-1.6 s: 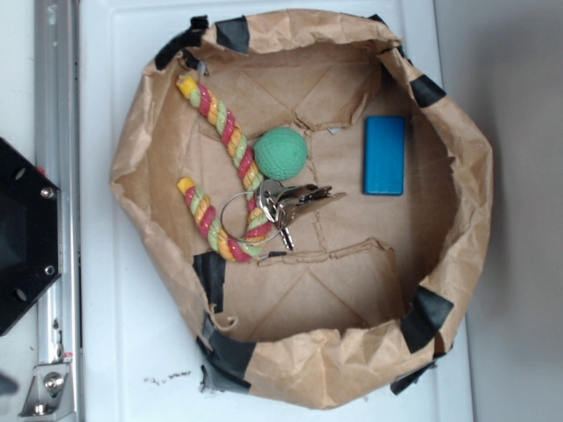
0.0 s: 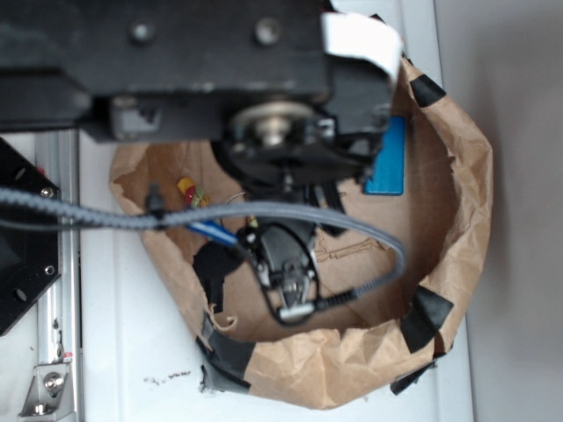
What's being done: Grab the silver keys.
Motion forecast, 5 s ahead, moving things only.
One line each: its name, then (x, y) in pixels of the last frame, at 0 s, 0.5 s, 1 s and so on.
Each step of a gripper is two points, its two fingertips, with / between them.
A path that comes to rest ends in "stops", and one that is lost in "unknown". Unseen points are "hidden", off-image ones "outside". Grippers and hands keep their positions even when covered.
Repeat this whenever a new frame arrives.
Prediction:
silver keys on ring: (281, 207) (281, 207) (281, 207) (281, 207) (281, 207) (281, 207) (281, 207) hidden hidden hidden (293, 204)
black robot gripper: (281, 141)/(280, 230) (285, 152)/(283, 236) (282, 161)/(280, 240) (271, 167)/(268, 241) (278, 164)/(267, 236) (281, 163)/(274, 234) (280, 174)/(277, 243) (286, 183)/(283, 244) (289, 194)/(288, 227) (292, 199)/(293, 213) (301, 193)/(304, 207)

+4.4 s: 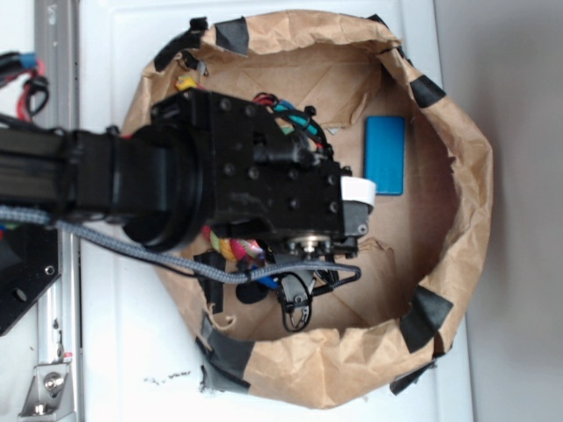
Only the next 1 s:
silver keys on ring: hidden (293, 204) (304, 160)
black robot gripper: (290, 200)/(290, 215) (299, 195)/(302, 209) (318, 151)/(321, 167)

